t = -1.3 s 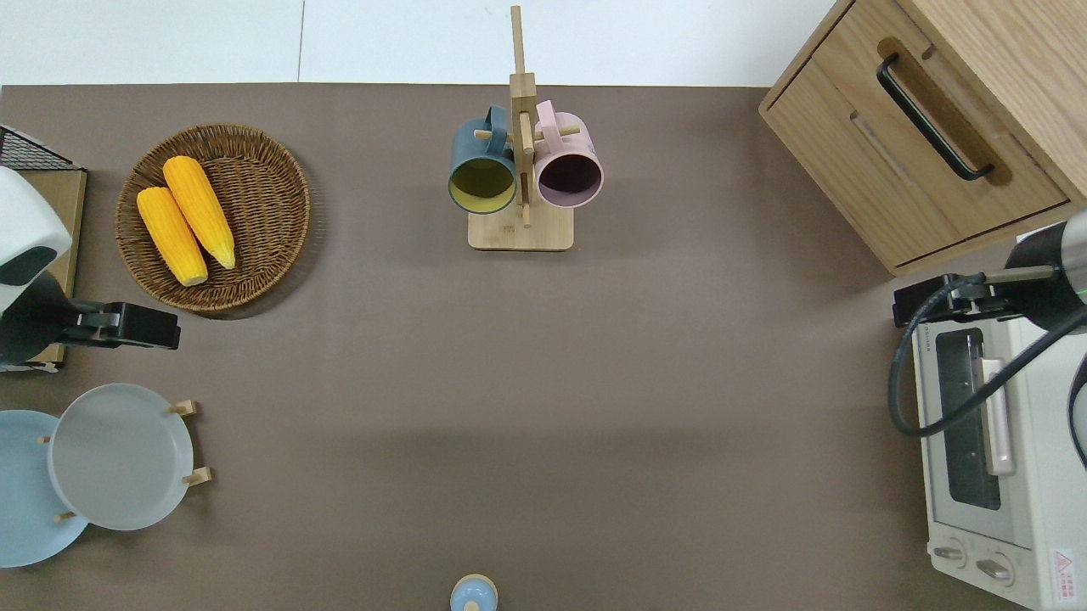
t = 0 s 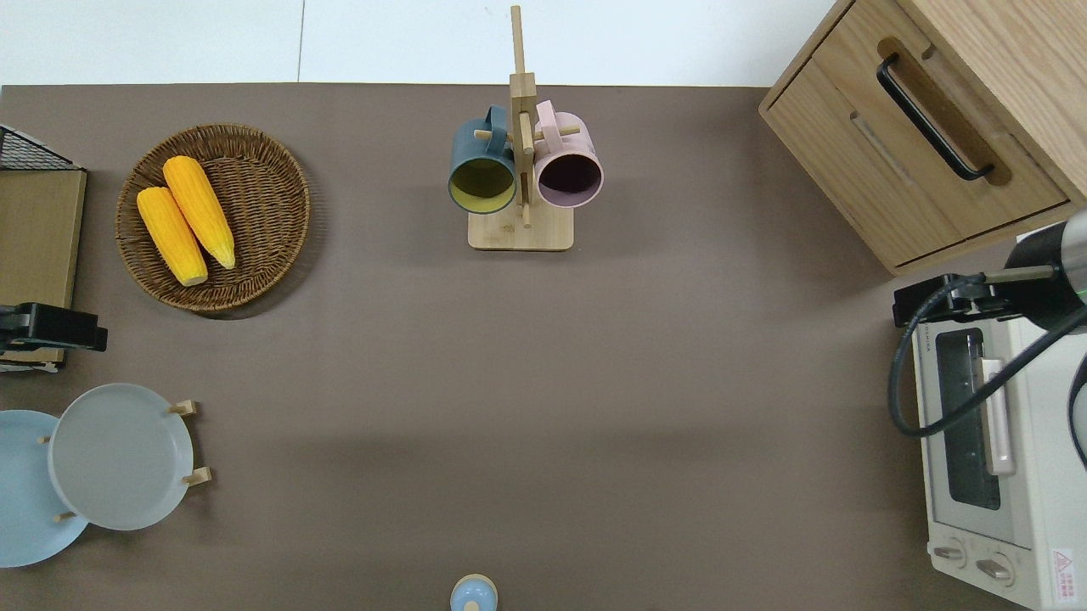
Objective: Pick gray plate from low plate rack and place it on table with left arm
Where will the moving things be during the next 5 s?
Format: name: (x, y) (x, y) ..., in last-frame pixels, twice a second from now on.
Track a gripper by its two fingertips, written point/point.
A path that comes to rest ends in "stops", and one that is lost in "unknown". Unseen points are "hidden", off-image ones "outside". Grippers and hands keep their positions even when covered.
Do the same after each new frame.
gray plate: (121, 457) (121, 457) (121, 457) (121, 457) (121, 457) (121, 457) (121, 457) (122, 457) (120, 457) (94, 458) (53, 462)
left gripper: (105, 338)/(102, 341) (93, 364)/(90, 367) (81, 391)/(78, 393) (78, 416)/(74, 418) (107, 433)/(102, 436) (128, 443)/(117, 445) (132, 446)/(117, 448) (118, 446)/(111, 448) (111, 446)/(108, 448) (82, 446)/(79, 448) (36, 445)/(32, 448)

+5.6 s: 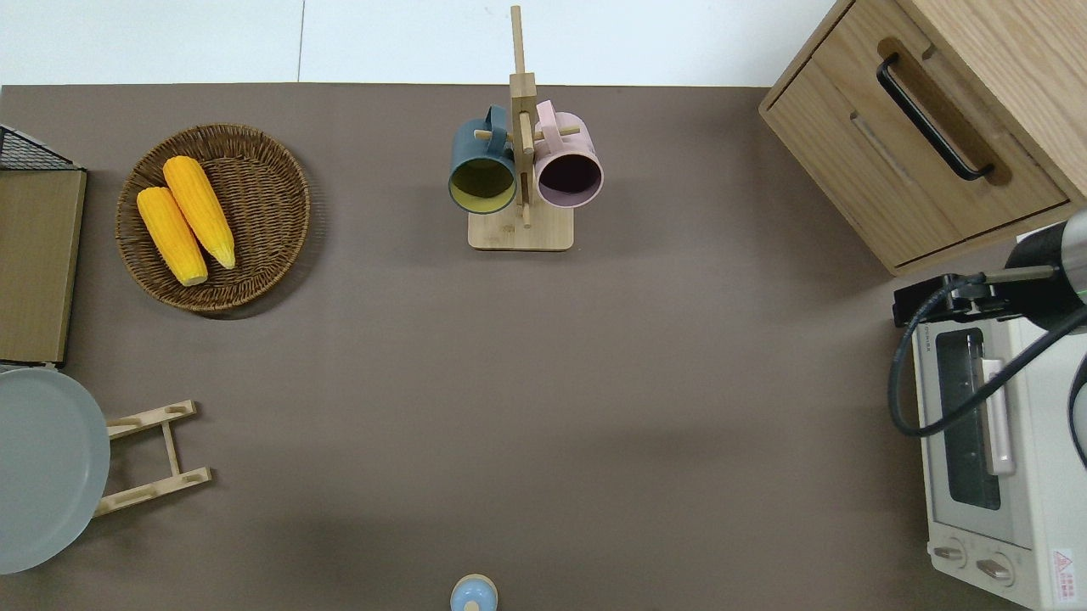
gray plate: (14, 470) (77, 464) (149, 457) (221, 452) (262, 457) (300, 464) (307, 465) (307, 465) (301, 462) (303, 452) (306, 446)
left gripper: outside (56, 450)/(53, 451) (124, 443)/(121, 446) (197, 440)/(194, 442) (240, 446)/(236, 447) (281, 453)/(276, 454) (292, 455)/(287, 455) (297, 455)/(292, 455) (296, 452)/(287, 454) (270, 428)/(264, 431) (233, 406)/(228, 408)

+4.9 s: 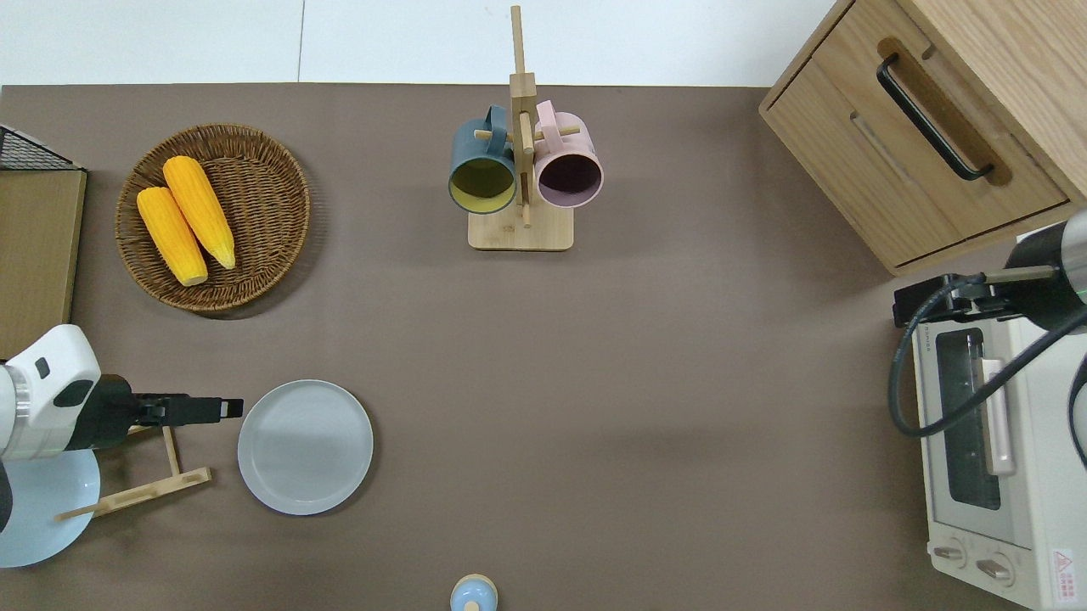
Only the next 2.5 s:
left gripper: (243, 407)/(238, 409) (167, 401)/(164, 404) (100, 407)/(97, 409) (45, 412)/(42, 414) (64, 411)/(60, 412) (80, 411)/(76, 412)

